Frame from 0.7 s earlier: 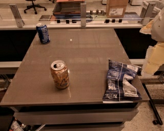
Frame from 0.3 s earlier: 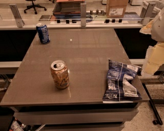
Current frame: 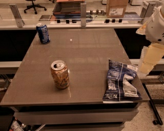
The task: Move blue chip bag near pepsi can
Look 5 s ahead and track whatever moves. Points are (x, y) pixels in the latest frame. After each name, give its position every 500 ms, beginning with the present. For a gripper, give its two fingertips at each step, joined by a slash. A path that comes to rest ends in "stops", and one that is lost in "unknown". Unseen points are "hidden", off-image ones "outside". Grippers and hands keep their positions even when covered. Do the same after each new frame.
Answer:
blue chip bag: (121, 82) (121, 82) (121, 82) (121, 83) (121, 83) (121, 82) (120, 82) (120, 80) (120, 67) (120, 50) (114, 35)
robot gripper: (141, 76)/(137, 32) (124, 81)/(122, 42) (115, 89)/(113, 53) (111, 95)/(109, 62) (111, 94)/(109, 67) (110, 91)/(110, 75) (110, 90)/(110, 79) (110, 87)/(110, 77) (110, 72)/(111, 63) (110, 56)/(111, 47) (105, 41)/(105, 33)

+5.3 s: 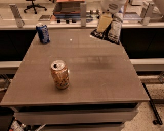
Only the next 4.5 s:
blue chip bag: (109, 26) (95, 23) (81, 20) (73, 20) (73, 23) (72, 26) (70, 26) (67, 26) (66, 26) (66, 28)
robot gripper: (99, 31)/(100, 24) (86, 27)/(87, 19) (72, 22)/(74, 15) (64, 21)/(66, 14) (64, 23)/(65, 17) (63, 26)/(64, 20) (61, 26)/(62, 20) (59, 27)/(60, 21) (57, 27)/(59, 21) (57, 28)/(58, 17)

